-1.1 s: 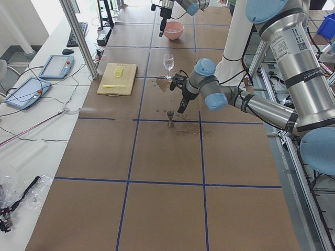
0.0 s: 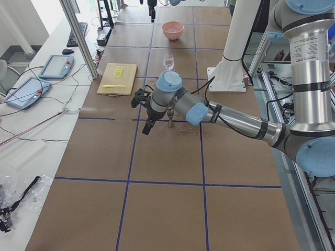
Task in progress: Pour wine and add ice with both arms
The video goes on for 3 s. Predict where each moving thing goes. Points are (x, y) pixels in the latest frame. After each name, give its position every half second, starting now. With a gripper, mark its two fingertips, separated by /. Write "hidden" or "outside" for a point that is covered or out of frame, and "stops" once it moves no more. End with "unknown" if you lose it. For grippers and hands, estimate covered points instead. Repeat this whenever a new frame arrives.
robot's left gripper: (143, 144)/(152, 130) (137, 171)/(146, 155) (142, 181)/(149, 163) (139, 183)/(145, 164) (137, 185)/(143, 166) (137, 185)/(143, 166) (138, 182)/(143, 163)
robot's right gripper: (154, 19)/(152, 14) (158, 10)/(156, 6) (160, 6)/(159, 3) (164, 5)/(164, 1) stops

